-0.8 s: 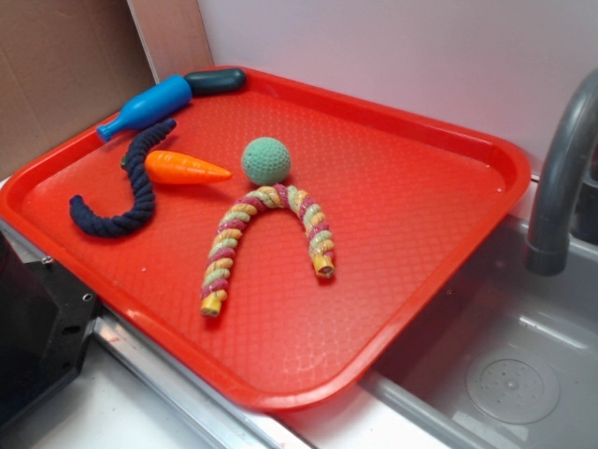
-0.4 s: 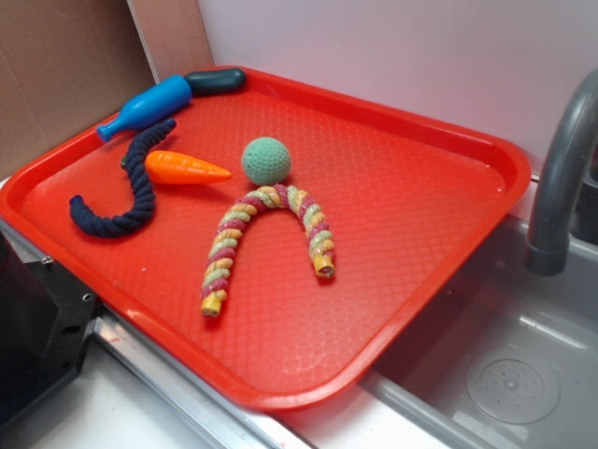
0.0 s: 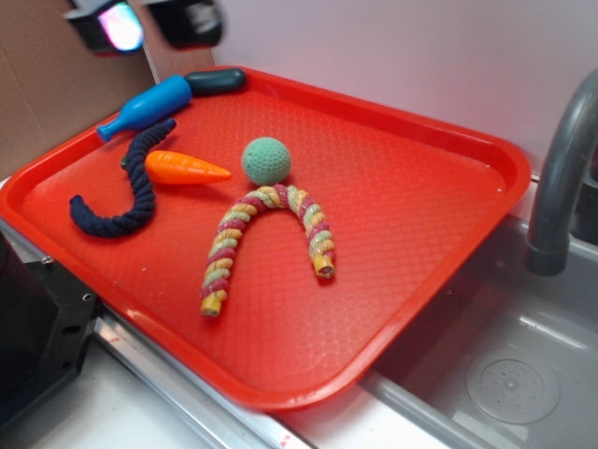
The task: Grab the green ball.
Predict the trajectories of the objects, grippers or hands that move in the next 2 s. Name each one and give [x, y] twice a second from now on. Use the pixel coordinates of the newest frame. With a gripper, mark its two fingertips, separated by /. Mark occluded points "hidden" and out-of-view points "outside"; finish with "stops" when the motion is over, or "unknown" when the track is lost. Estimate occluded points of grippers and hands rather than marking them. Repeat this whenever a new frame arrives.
black robot gripper: [121, 45]/[189, 40] [211, 75]/[284, 61] [227, 118]/[295, 121] [239, 154]/[297, 164] [237, 168]/[285, 178]

